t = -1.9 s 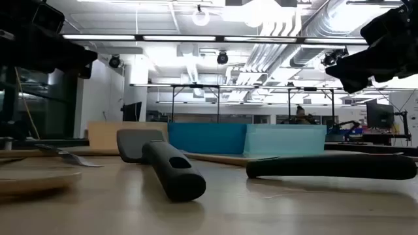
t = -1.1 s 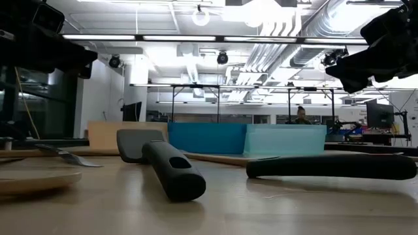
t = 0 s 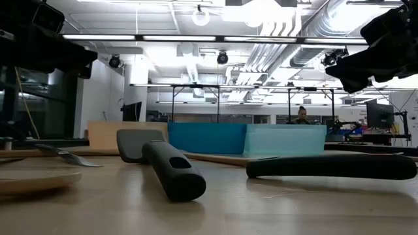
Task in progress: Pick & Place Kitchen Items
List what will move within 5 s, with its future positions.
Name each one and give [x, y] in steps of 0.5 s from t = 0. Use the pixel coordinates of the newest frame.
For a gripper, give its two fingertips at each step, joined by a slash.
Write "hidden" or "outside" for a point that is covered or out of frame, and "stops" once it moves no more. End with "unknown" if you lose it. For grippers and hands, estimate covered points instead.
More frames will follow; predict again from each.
robot's right gripper: [339, 65]/[329, 72] [339, 65]/[329, 72] [338, 65]/[329, 72] [338, 65]/[329, 72] [334, 69]/[325, 73] [332, 65]/[328, 79] [336, 49]/[332, 65] [358, 48]/[356, 67] [362, 79]/[356, 95] [370, 113]/[351, 116] [371, 144]/[349, 142]

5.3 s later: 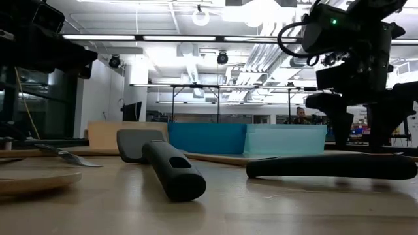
silver table knife: [358, 157] [358, 157] [358, 157] [358, 157] [361, 157] [361, 157] [340, 132] [285, 73] [274, 58] [263, 43] [257, 37]
robot's right gripper: [373, 153]/[344, 150] [366, 159]/[341, 154] [368, 164]/[346, 160] [367, 165]/[355, 164] [364, 165]/[359, 165] [364, 163]/[360, 162] [342, 131]/[339, 131] [278, 68]/[277, 70] outside outside [241, 11]/[240, 14]

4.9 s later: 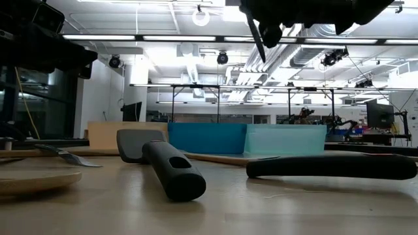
silver table knife: [255, 31] [264, 62] [273, 92] [278, 112] hidden hidden hidden hidden hidden hidden hidden
robot's right gripper: [242, 4]/[241, 7] [243, 53]/[243, 54] [264, 88]/[265, 89] [273, 111]/[274, 112] [270, 124]/[271, 124] [271, 139]/[273, 139] [272, 148]/[273, 148] [271, 150]/[274, 150] [268, 146]/[272, 146] [258, 117]/[261, 119] [269, 98]/[266, 100]

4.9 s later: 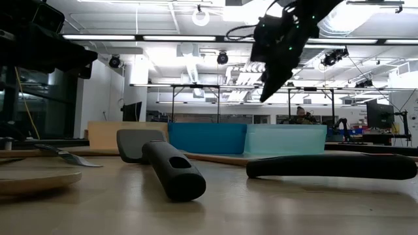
robot's right gripper: [264, 99]/[263, 101] [297, 99]/[289, 100] [362, 94]/[336, 97] outside outside outside outside outside outside outside outside

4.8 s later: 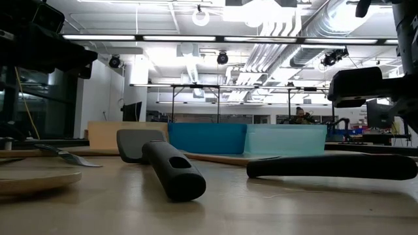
silver table knife: hidden hidden [341, 88] [309, 81] [283, 70] [275, 82] [271, 100] [274, 122] hidden hidden hidden
robot's right gripper: outside outside [345, 91]/[340, 91] [303, 81]/[301, 82] [275, 64]/[274, 66] [270, 80]/[270, 81] [268, 101]/[269, 102] [270, 124]/[272, 124] [276, 137]/[277, 137] [280, 146]/[282, 146] [281, 152]/[283, 152]

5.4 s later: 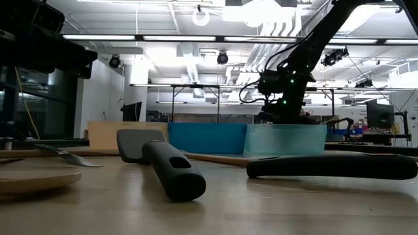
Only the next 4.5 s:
robot's right gripper: [281, 152]/[283, 152] [279, 149]/[285, 149] [272, 133]/[278, 135] [280, 111]/[283, 115] [315, 108]/[320, 114] [357, 120]/[364, 121] [376, 133]/[388, 132] [385, 156]/[398, 154] [380, 162]/[391, 160] [386, 167]/[394, 165]

